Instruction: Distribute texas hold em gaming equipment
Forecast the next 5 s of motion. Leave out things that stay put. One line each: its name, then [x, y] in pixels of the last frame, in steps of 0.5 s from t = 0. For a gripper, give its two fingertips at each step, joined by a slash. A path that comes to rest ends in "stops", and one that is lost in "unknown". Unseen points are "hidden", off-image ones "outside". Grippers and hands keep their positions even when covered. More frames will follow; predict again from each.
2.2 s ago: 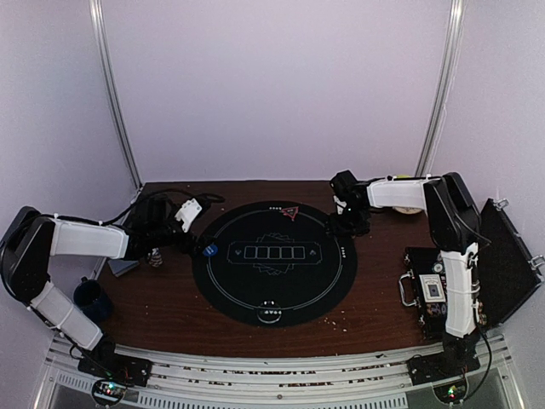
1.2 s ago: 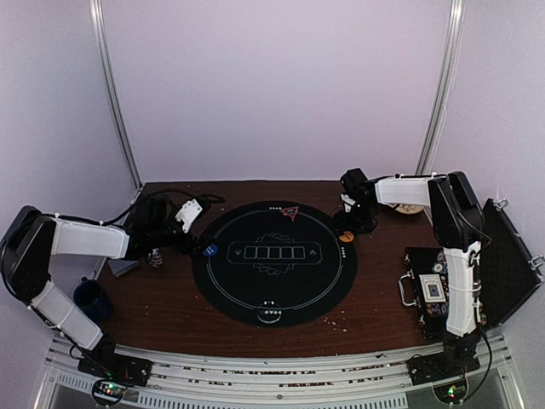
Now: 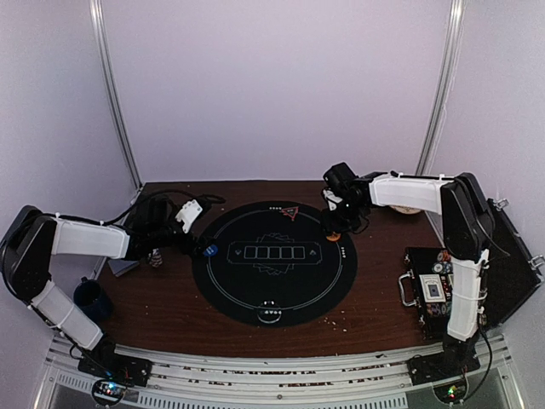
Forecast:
orange big blind button: [333, 235] [333, 237] [334, 238] [333, 238] [327, 239] [336, 253] [341, 254] [341, 253] hidden hidden hidden
left gripper: [200, 255]/[213, 240] [200, 255]/[213, 240] [200, 255]/[213, 240] [200, 255]/[213, 240] [200, 255]/[213, 240] [200, 255]/[213, 240] [200, 255]/[213, 240] [200, 255]/[212, 240] [189, 240]/[204, 223] [162, 230]/[179, 213] [143, 240]/[159, 227]
right gripper: [324, 229]/[335, 234] [318, 232]/[333, 235] [322, 232]/[335, 237] [324, 232]/[335, 237] [319, 234]/[329, 239] [327, 248]/[337, 253] [332, 249]/[342, 254] [328, 243]/[339, 249] [322, 242]/[329, 256] [321, 247]/[324, 267] [322, 253]/[325, 273]

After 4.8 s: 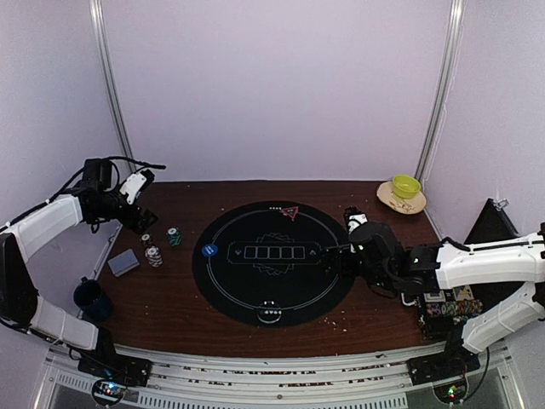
white and blue poker chip: [152, 251] [152, 251] [152, 251] [152, 251] [152, 251] [152, 251] [152, 251] [151, 250] [161, 248] [185, 247] [198, 241]
left gripper: [141, 233]/[157, 219] [146, 251]/[161, 240] [146, 261]/[160, 254] [146, 262]/[160, 254] [146, 262]/[159, 254] [146, 260]/[157, 251] [146, 260]/[156, 249] [144, 257]/[155, 247] [155, 254]/[165, 244] [181, 254]/[190, 243] [194, 249]/[203, 239]

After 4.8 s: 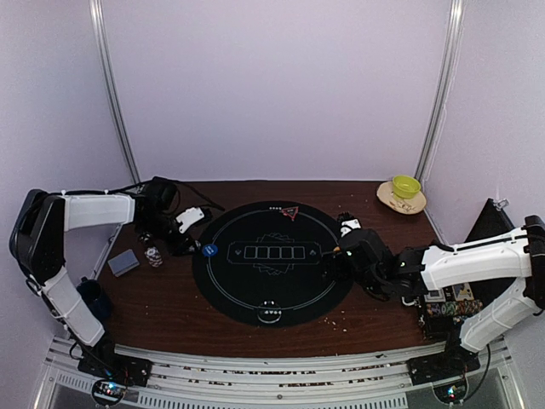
white and blue poker chip: [195, 245] [205, 234] [215, 222] stops
left gripper: [191, 253]/[199, 243] [200, 241]/[209, 231] [209, 229]/[220, 220] [211, 227]/[222, 218] [212, 226]/[225, 216] [189, 239]/[202, 229] [147, 261]/[161, 252] [148, 266]/[161, 258] [149, 266]/[161, 259] [148, 264]/[159, 256] [147, 262]/[158, 253]

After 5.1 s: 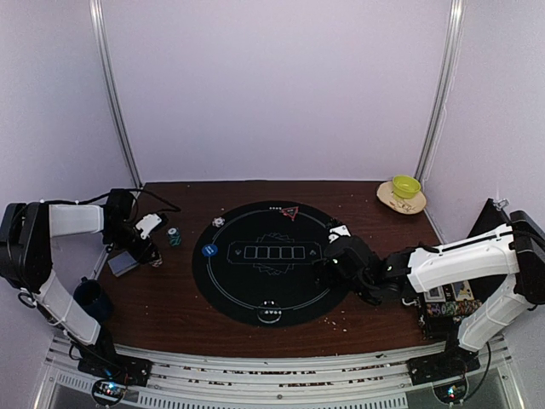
white and blue poker chip: [153, 254] [153, 254] [156, 249] [166, 247] [215, 274] [239, 300] [247, 309] stops
left gripper: [146, 262]/[158, 252] [146, 260]/[157, 250] [150, 255]/[161, 246] [161, 253]/[170, 245] [210, 282]/[217, 271] [235, 308]/[242, 297] [243, 317]/[250, 306] [242, 318]/[253, 305] [213, 294]/[227, 279] [172, 264]/[186, 251] [149, 262]/[163, 253]

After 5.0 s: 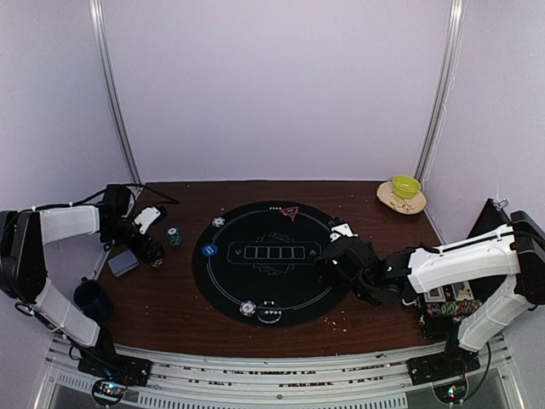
white and blue poker chip: [153, 256] [153, 256] [153, 256] [153, 256] [153, 256] [153, 256] [153, 256] [153, 256] [153, 255] [161, 250] [234, 249]
left gripper: [149, 262]/[163, 253] [149, 263]/[163, 255] [149, 265]/[163, 256] [150, 267]/[163, 258] [149, 266]/[161, 257] [148, 264]/[160, 256] [148, 263]/[159, 254] [147, 262]/[158, 253] [147, 260]/[158, 251] [155, 256]/[165, 248] [229, 255]/[239, 246]
right gripper: [316, 260]/[320, 279] [316, 260]/[320, 279] [316, 260]/[320, 280] [315, 261]/[320, 280] [315, 261]/[320, 281] [314, 262]/[319, 281] [314, 262]/[318, 282] [313, 263]/[317, 282] [313, 263]/[317, 283] [320, 256]/[323, 276] [358, 236]/[355, 257]

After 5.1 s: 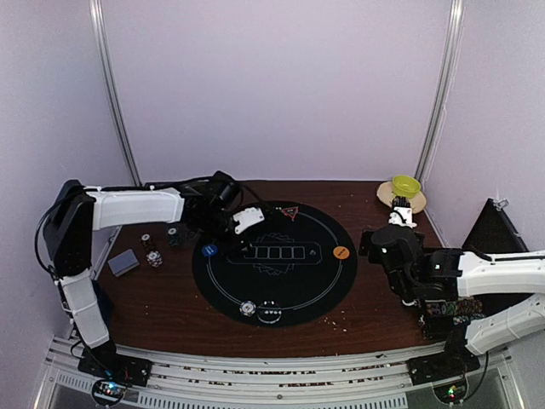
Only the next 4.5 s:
white and blue poker chip: [244, 249] [299, 258] [331, 267] [343, 270] stops
left gripper: [239, 255]/[250, 246] [295, 263]/[304, 255] [327, 271]/[335, 263] [337, 275]/[347, 267] [339, 275]/[348, 266] [340, 274]/[350, 264] [336, 269]/[348, 258] [303, 248]/[318, 237] [207, 216]/[223, 204] [160, 227]/[174, 218]
right gripper: [364, 233]/[359, 254] [386, 220]/[377, 247] [390, 216]/[380, 245] [394, 214]/[384, 243] [391, 216]/[381, 244] [390, 215]/[381, 244] [389, 215]/[380, 244] [380, 221]/[374, 249] [351, 238]/[351, 264] [343, 242]/[342, 269]

